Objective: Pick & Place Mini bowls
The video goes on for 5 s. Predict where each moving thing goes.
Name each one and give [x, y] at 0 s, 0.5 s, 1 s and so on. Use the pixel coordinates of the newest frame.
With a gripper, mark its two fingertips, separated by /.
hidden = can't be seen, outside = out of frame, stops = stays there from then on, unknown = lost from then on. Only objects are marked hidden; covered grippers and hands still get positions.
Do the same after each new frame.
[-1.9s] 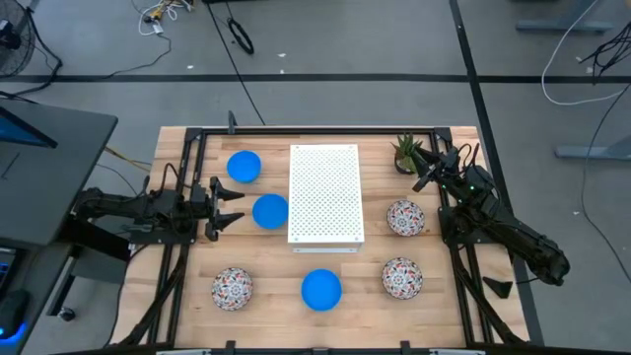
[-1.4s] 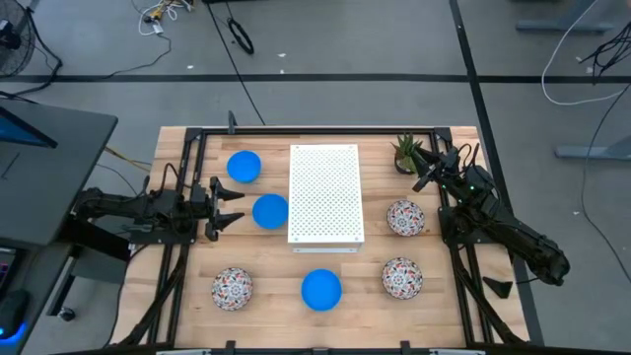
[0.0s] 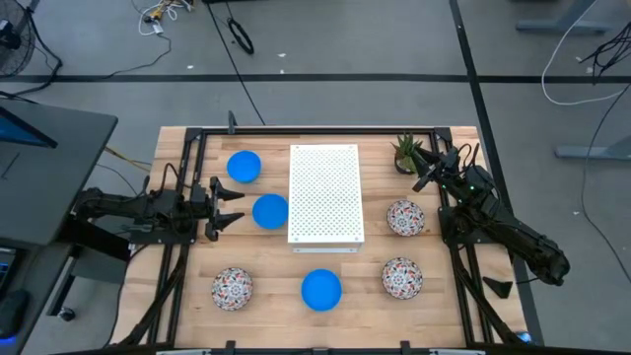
smartphone: [521, 349] [507, 334] [506, 324] stops
robot's right gripper: [410, 152]/[415, 148] [410, 152]/[415, 148] [410, 152]/[415, 148] [410, 152]/[415, 148] [413, 149]/[417, 145] [418, 139]/[425, 135] [412, 142]/[423, 137] [409, 159]/[419, 152] [414, 185]/[422, 175] [419, 212]/[421, 197] [423, 224]/[420, 208]

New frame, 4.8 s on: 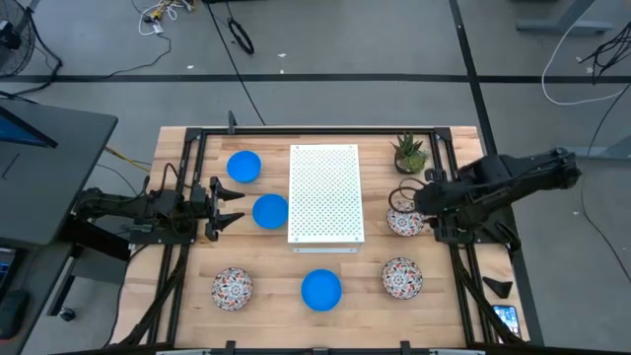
patterned mini bowl: [405, 218] [405, 218] [405, 218] [405, 218] [405, 218] [405, 218] [405, 218] [405, 217] [403, 208] [401, 192] [399, 183]
robot's right gripper: [422, 222]/[420, 207] [423, 225]/[421, 209] [412, 236]/[411, 222] [409, 248]/[408, 234] [408, 247]/[407, 233] [405, 243]/[404, 229] [404, 244]/[403, 232] [404, 236]/[404, 236] [410, 227]/[410, 226] [412, 210]/[412, 210] [408, 203]/[408, 203]

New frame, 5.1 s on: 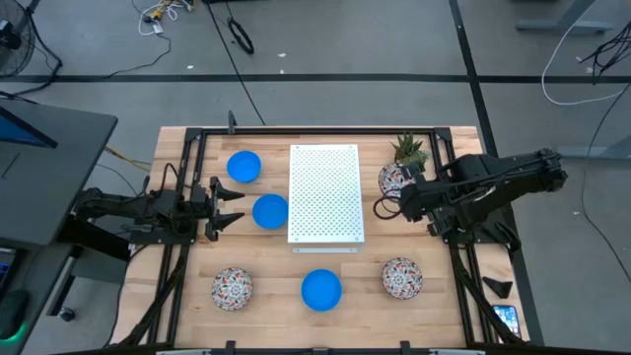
patterned mini bowl: [398, 181] [376, 173] [346, 158] [329, 149] [328, 151] [326, 155] stops
robot's right gripper: [408, 203]/[408, 203] [387, 192]/[387, 192] [358, 171]/[358, 171] [344, 160]/[344, 160] [345, 166]/[345, 166] [340, 169]/[340, 168] [339, 172]/[339, 172] [339, 171]/[338, 170] [342, 168]/[336, 161] [345, 170]/[338, 158] [357, 173]/[355, 159]

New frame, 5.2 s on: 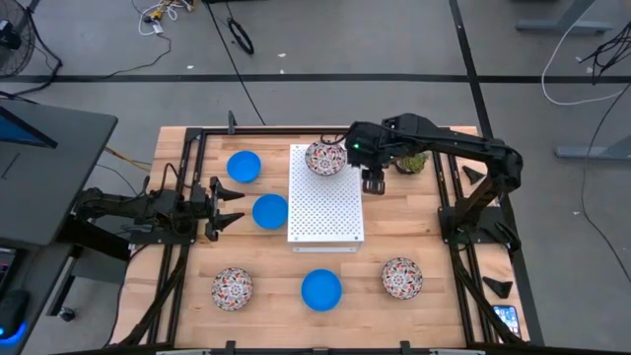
robot's right gripper: [364, 175]/[365, 162] [372, 187]/[378, 176] [390, 200]/[399, 191] [407, 219]/[418, 213] [416, 237]/[428, 231] [420, 252]/[432, 248] [423, 265]/[435, 260] [423, 266]/[435, 262] stops

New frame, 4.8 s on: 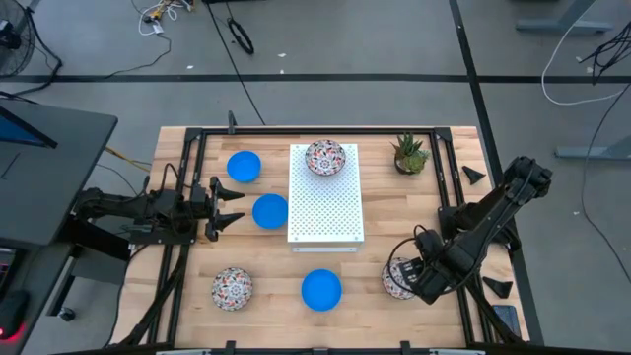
patterned mini bowl: [402, 278] [402, 278] [402, 278] [403, 278] [403, 278] [402, 279] [399, 284] [400, 286] [400, 282] [401, 269] [398, 252]
robot's right gripper: [420, 268]/[433, 264] [420, 272]/[433, 269] [417, 278]/[431, 275] [415, 282]/[428, 280] [414, 287]/[427, 285] [413, 284]/[421, 282] [416, 282]/[416, 282] [416, 281]/[416, 281] [416, 275]/[416, 274] [413, 259]/[413, 259] [410, 239]/[411, 239]

